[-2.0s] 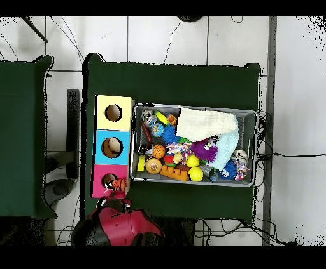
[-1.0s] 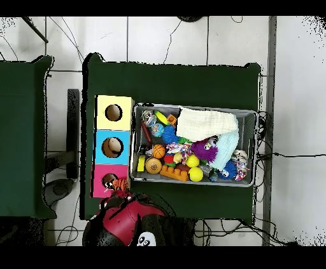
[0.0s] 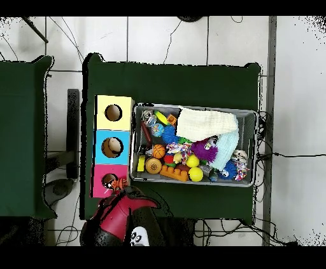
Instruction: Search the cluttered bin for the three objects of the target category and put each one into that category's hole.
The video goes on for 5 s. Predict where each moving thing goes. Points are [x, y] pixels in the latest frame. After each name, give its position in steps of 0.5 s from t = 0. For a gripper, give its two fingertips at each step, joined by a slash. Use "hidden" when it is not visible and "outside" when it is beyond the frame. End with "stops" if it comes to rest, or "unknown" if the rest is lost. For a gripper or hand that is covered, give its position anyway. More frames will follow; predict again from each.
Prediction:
gripper: [118, 192]/[127, 187] [118, 191]/[127, 187] [118, 191]/[126, 186] [118, 191]/[126, 186] [118, 191]/[126, 186] [129, 182]/[139, 180] [144, 172]/[155, 173] [156, 179]/[166, 180] [172, 197]/[182, 198] [180, 200]/[190, 202] [180, 191]/[190, 193]

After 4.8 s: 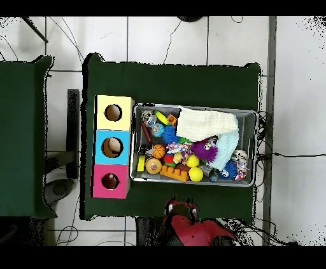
gripper: [180, 197]/[190, 198] [183, 191]/[193, 192] [190, 191]/[200, 193] [188, 189]/[198, 190] [185, 184]/[195, 185] [182, 183]/[192, 183] [184, 182]/[193, 184] [196, 186]/[205, 189] [209, 203]/[218, 208] [207, 183]/[217, 187] [206, 164]/[215, 167]

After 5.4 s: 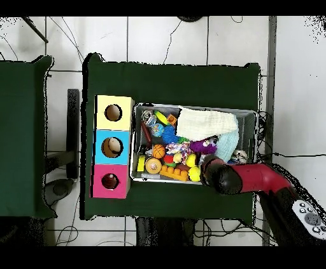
cream cloth: [205, 124] [204, 121] [202, 119] [201, 117] [201, 117] [199, 117] [198, 117] [193, 116] [184, 114] stops
purple spiky toy: [203, 147] [198, 140] [195, 136] [192, 133] [191, 133] [189, 131] [185, 129] [178, 125] [165, 121] [155, 122] [156, 122]
multicoloured dotted cloth: [179, 150] [180, 148] [179, 143] [177, 139] [175, 138] [171, 135] [165, 131] [158, 123] [147, 122] [139, 120] [139, 121]
yellow ball: [192, 161] [193, 160] [195, 158] [197, 156] [197, 156] hidden hidden hidden hidden hidden hidden
small globe ball: [157, 130] [156, 130] [156, 130] [155, 130] [155, 130] [155, 130] [153, 131] [150, 131] hidden hidden hidden
gripper: [202, 157]/[210, 160] [191, 146]/[200, 148] [193, 140]/[202, 142] [197, 134]/[197, 134] [197, 137]/[197, 137] [192, 138]/[192, 138] [187, 139]/[187, 139] [177, 133]/[177, 133] [165, 129]/[166, 129] [150, 128]/[150, 128] [153, 128]/[153, 128]

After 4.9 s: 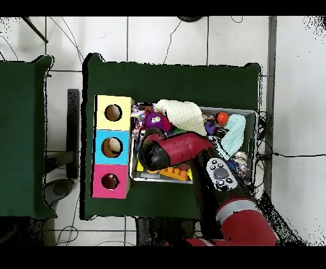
purple spiky toy: [156, 122] [160, 124] [170, 133] [183, 151] [195, 139] [208, 130] stops
multicoloured dotted cloth: [139, 121] [142, 123] [151, 133] [165, 154] [167, 153] [169, 153] [171, 153] stops
gripper: [153, 128]/[153, 128] [157, 128]/[157, 128] [171, 140]/[171, 140] [185, 164]/[187, 165] [182, 156]/[192, 159] [188, 151]/[198, 154] [193, 145]/[204, 148] [197, 142]/[208, 144] [204, 144]/[214, 147] [216, 145]/[225, 150] [221, 142]/[230, 147]

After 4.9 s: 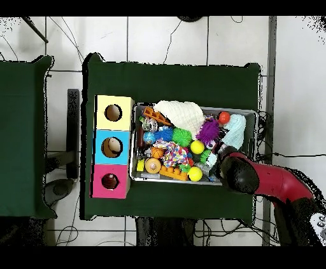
purple spiky toy: [208, 130] [207, 126] [210, 123] [208, 123] [209, 124] [209, 125] [210, 126] stops
gripper: [221, 143]/[230, 148] [215, 129]/[223, 134] [219, 125]/[227, 129] [218, 125]/[226, 129] [218, 125]/[226, 129] [215, 136]/[223, 139] [215, 139]/[223, 142] [209, 140]/[218, 143] [204, 148]/[213, 150] [205, 158]/[215, 160] [214, 157]/[225, 159]

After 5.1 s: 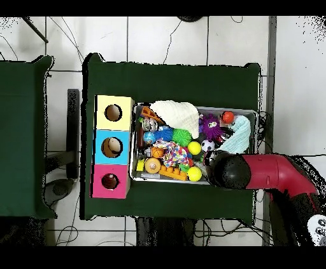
light blue cloth: [233, 140] [233, 140] [233, 140] [233, 139] [234, 139] [237, 137] [246, 135] [248, 133] [249, 133] [247, 134] [243, 136]
gripper: [215, 157]/[226, 159] [221, 154]/[232, 157] [224, 159]/[234, 162] [222, 161]/[231, 165] [219, 160]/[228, 163] [220, 151]/[228, 154] [227, 136]/[235, 139] [232, 132]/[233, 132] [233, 132]/[233, 132] [230, 137]/[230, 137] [221, 152]/[221, 152]

